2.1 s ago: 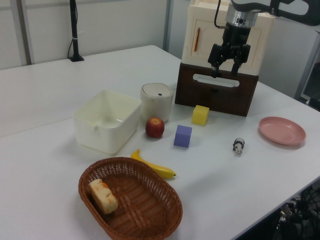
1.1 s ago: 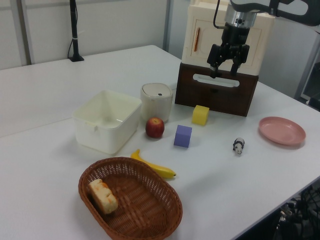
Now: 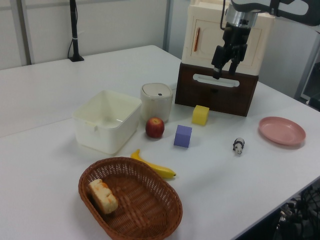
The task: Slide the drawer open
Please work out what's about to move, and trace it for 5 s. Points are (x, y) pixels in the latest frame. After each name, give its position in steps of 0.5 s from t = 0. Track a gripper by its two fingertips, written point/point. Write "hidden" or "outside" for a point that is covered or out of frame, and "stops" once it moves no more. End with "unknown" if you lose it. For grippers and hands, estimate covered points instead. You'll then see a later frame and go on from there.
gripper: (231, 74)/(217, 78) (230, 66)/(220, 73) (226, 71)/(215, 79) (226, 72)/(215, 81) (225, 73)/(213, 82) (222, 74)/(211, 83) (222, 75)/(211, 84) (220, 77)/(210, 87) stops

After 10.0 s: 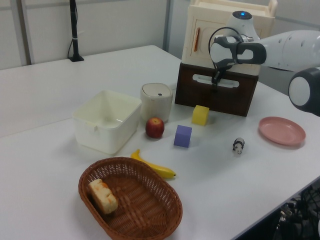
gripper: (217, 83)/(215, 86) (216, 83)/(215, 85) (216, 83)/(215, 85) (216, 83)/(215, 85) (216, 84)/(215, 86) (216, 85)/(214, 87) (214, 87)/(213, 89) (213, 88)/(212, 90) (213, 89)/(212, 91) (212, 91)/(211, 93) (210, 95)/(209, 96)

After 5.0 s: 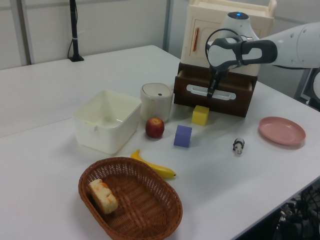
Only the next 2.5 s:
gripper: (210, 94)/(210, 96) (210, 95)/(209, 97) (210, 91)/(207, 96) (214, 89)/(207, 96) (227, 84)/(210, 89) (231, 83)/(210, 85)

